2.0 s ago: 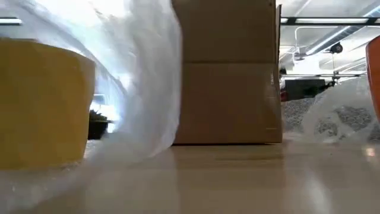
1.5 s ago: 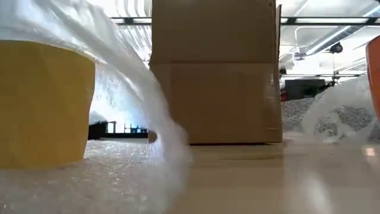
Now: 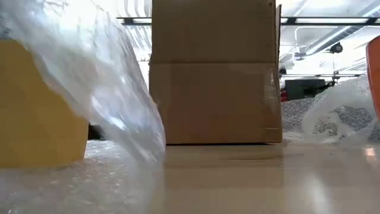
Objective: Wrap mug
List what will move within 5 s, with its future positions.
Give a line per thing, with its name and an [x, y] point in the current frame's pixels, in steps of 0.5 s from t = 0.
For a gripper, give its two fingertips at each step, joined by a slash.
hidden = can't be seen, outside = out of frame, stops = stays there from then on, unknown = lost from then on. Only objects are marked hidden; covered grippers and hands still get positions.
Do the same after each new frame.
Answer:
yellow mug: [42, 104] [42, 104] [42, 104] [44, 105] [45, 105] [45, 105] [45, 105] [47, 105] [50, 105] stops
bubble wrap sheet: [80, 107] [80, 113] [77, 116] [75, 111] [76, 110] [80, 114] [86, 119] [84, 119] [102, 95] [104, 92] [100, 96]
left gripper: outside outside [31, 29]/[21, 31] outside [13, 37]/[3, 39] [14, 34]/[4, 36] [15, 30]/[5, 33] [15, 27]/[5, 31] [28, 33]/[15, 36] stops
right gripper: outside [21, 9]/[42, 21] [46, 36]/[62, 45] [57, 46]/[72, 52] [65, 50]/[79, 56] [66, 51]/[80, 56] [66, 52]/[80, 56] [66, 51]/[80, 56] [63, 48]/[77, 54] [85, 56]/[99, 58] [113, 66]/[128, 65]

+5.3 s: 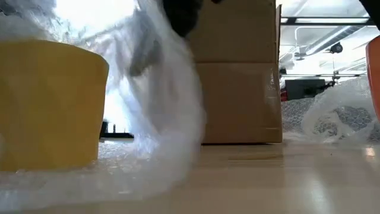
bubble wrap sheet: [98, 98] [57, 104] [55, 108] [56, 107] [59, 100] [59, 101] stops
left gripper: [27, 30]/[15, 33] [23, 33]/[11, 36] [21, 33]/[9, 36] outside [50, 33]/[39, 36] [51, 34]/[39, 37] [52, 35]/[40, 38] [45, 30]/[33, 33] [36, 24]/[24, 27] [39, 30]/[27, 33] [39, 33]/[27, 36]
right gripper: [129, 73]/[145, 68] [77, 40]/[90, 46] [59, 56]/[74, 66] [58, 56]/[74, 67] [68, 59]/[83, 70] [68, 58]/[84, 68] [68, 56]/[85, 67] [66, 55]/[84, 65] [62, 53]/[82, 65] [66, 53]/[84, 64] [65, 50]/[83, 61]

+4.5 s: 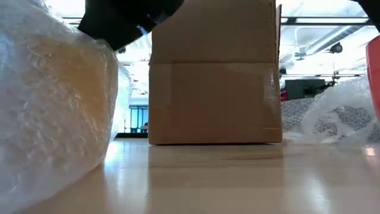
yellow mug: [56, 104] [58, 104] [58, 105] [58, 105] [59, 105] [60, 105] [60, 104] [60, 104] [60, 103] [49, 100] [42, 97]
bubble wrap sheet: [58, 105] [58, 103] [58, 103] [58, 103] [59, 104] [59, 105] [59, 107] [59, 108] [58, 109] [55, 101] [55, 95]
left gripper: [39, 30]/[27, 33] [39, 33]/[27, 36] [39, 36]/[27, 39] [39, 36]/[27, 39] outside outside outside [52, 51]/[36, 56] [51, 49]/[34, 54] [50, 35]/[34, 39] [50, 27]/[36, 30]
right gripper: [66, 53]/[84, 64] [65, 50]/[83, 61] [64, 48]/[82, 60] [65, 49]/[83, 60] [72, 16]/[82, 25] [74, 24]/[85, 33] [74, 44]/[88, 53] [77, 49]/[92, 57] [85, 29]/[95, 38] [90, 42]/[102, 52] [83, 47]/[97, 56]

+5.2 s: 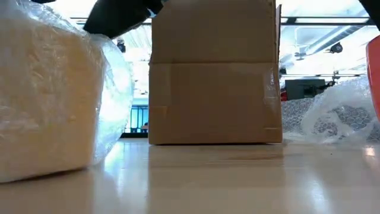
yellow mug: [43, 97] [43, 100] [45, 102] [47, 102] [47, 102] [47, 102] [49, 102] [52, 103] [53, 103] [58, 102] [61, 102]
bubble wrap sheet: [56, 95] [52, 96] [53, 97] [54, 98] [54, 98] [54, 98] [56, 98] [58, 99] [58, 99] [60, 102] [63, 101]
left gripper: [50, 27]/[36, 30] [45, 30]/[30, 33] [50, 37]/[36, 39] [49, 34]/[34, 37] [53, 36]/[38, 38] [55, 36]/[40, 38] [23, 26]/[8, 27] [33, 33]/[15, 37] [37, 34]/[20, 38] [45, 41]/[28, 46] [48, 43]/[31, 48]
right gripper: [77, 40]/[92, 49] [52, 34]/[71, 51] [52, 37]/[71, 52] [58, 39]/[77, 55] [58, 39]/[77, 55] [57, 39]/[76, 55] [61, 36]/[79, 51] [67, 25]/[81, 35] [78, 48]/[96, 61] [85, 50]/[101, 62] [54, 27]/[70, 39]

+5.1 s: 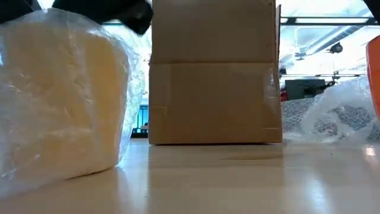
yellow mug: [61, 102] [67, 102] [85, 103] [99, 105] [98, 105] [96, 105] [95, 105] [96, 105] [97, 105] [91, 104] [85, 104]
bubble wrap sheet: [64, 101] [64, 104] [73, 106] [79, 109] [78, 109] [76, 109] [74, 109] [75, 109] [76, 108] [73, 108] [71, 107]
left gripper: [49, 43]/[31, 48] [59, 51]/[45, 53] [80, 51]/[68, 56] [91, 53]/[79, 59] [89, 52]/[77, 58] [88, 48]/[76, 55] [87, 43]/[75, 52] [87, 42]/[75, 51] [89, 43]/[77, 51] [84, 43]/[71, 51] [78, 43]/[64, 51]
right gripper: [46, 21]/[62, 33] [62, 48]/[83, 58] [85, 55]/[103, 64] [103, 62]/[121, 69] [96, 59]/[116, 67] [94, 54]/[116, 64] [93, 49]/[116, 61] [101, 53]/[121, 63] [116, 62]/[131, 70] [108, 60]/[124, 68] [101, 58]/[118, 67]

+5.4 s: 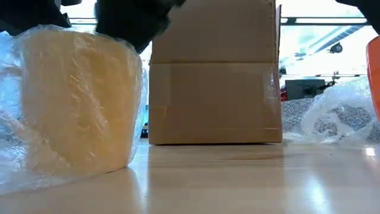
yellow mug: [80, 103] [75, 103] [71, 102] [70, 102] [71, 102] [73, 102] [74, 102] [74, 102] [75, 102] [79, 100] [81, 98]
bubble wrap sheet: [69, 107] [68, 105] [66, 104] [67, 103] [68, 103] [69, 103] [70, 103] [71, 103] [70, 102] [70, 95] [69, 90]
left gripper: [74, 43]/[59, 51] [70, 41]/[56, 47] [66, 39]/[52, 44] [69, 36]/[55, 40] [76, 31]/[63, 35] [55, 19]/[43, 25] outside outside [20, 12]/[7, 14] [53, 16]/[39, 19] [80, 19]/[64, 24]
right gripper: [95, 56]/[113, 65] [103, 40]/[119, 48] [112, 23]/[126, 30] [115, 24]/[128, 32] [113, 37]/[127, 48] [113, 45]/[126, 57] [115, 45]/[128, 58] [116, 46]/[129, 58] [117, 46]/[130, 59] [120, 49]/[133, 62] [122, 51]/[135, 64]

